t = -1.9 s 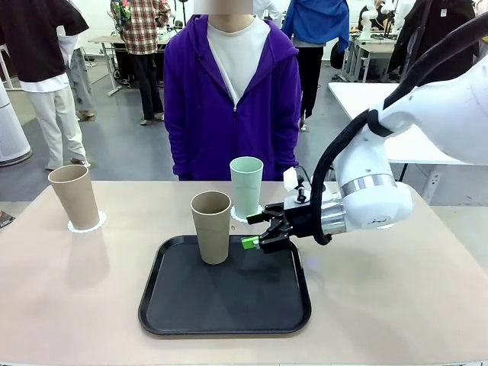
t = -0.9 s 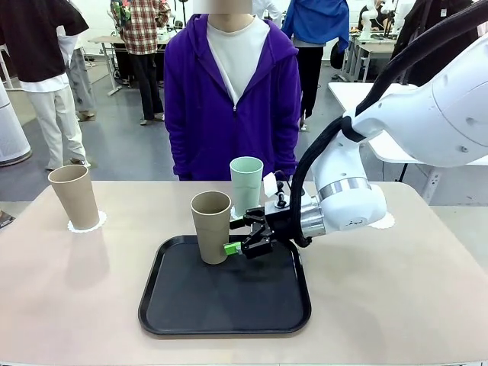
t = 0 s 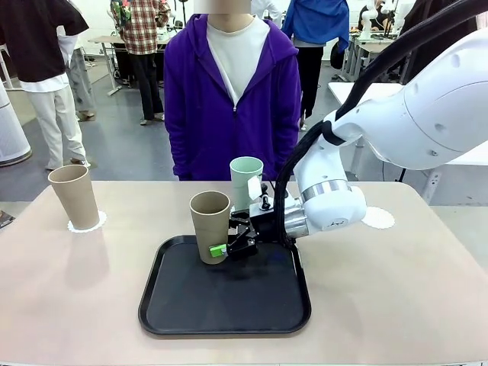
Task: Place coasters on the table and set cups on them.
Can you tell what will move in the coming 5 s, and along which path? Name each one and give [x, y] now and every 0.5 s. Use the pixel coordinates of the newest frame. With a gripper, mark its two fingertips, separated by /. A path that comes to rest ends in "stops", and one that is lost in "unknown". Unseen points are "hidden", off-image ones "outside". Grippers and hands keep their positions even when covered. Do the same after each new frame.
brown cup: [210, 226] [209, 226] [218, 193] [230, 153] [242, 113] [240, 108] [310, 102] [400, 96] [423, 100] stops
robot's right gripper: [216, 230]/[213, 252] [207, 230]/[204, 249] [204, 230]/[201, 248] [212, 190]/[203, 204] [239, 119]/[227, 131] [234, 123]/[223, 135] [289, 117]/[278, 128] [392, 107]/[378, 116] [416, 111]/[401, 118] [416, 111]/[401, 118] [414, 114]/[399, 121]

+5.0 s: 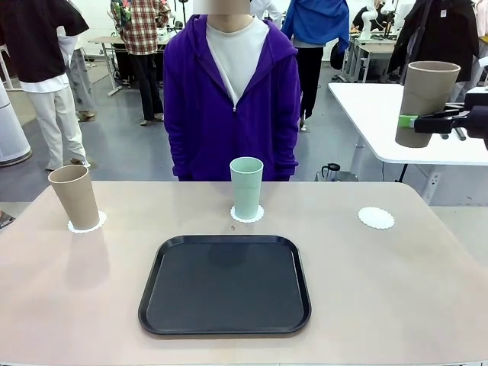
brown cup: [425, 102] [419, 136] [401, 160] [389, 177] [384, 181] [383, 181] [383, 181] [384, 185] [385, 188] stops
robot's right gripper: [414, 114]/[399, 121] [406, 146]/[396, 152] [387, 174]/[378, 183] [382, 182]/[373, 191] [375, 187]/[367, 196] [374, 186]/[367, 196] [374, 187]/[366, 196] [374, 189]/[367, 198] [376, 193]/[369, 201] [376, 193]/[369, 203] [379, 197]/[371, 209]

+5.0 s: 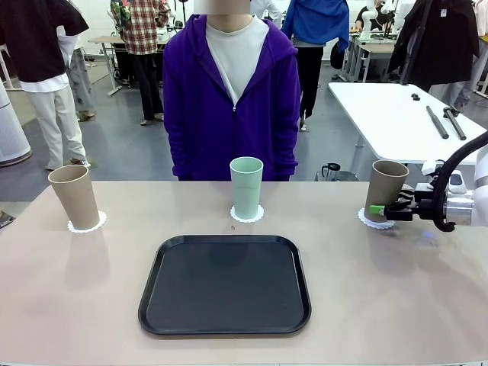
robot's right gripper: [379, 197]/[371, 209] [384, 203]/[376, 216] [405, 208]/[396, 223] [439, 182]/[424, 198] [426, 142]/[406, 162] [432, 128]/[408, 151] [429, 127]/[407, 149] [430, 127]/[407, 149] [431, 136]/[408, 156] [483, 197]/[452, 207] [485, 208]/[466, 198]

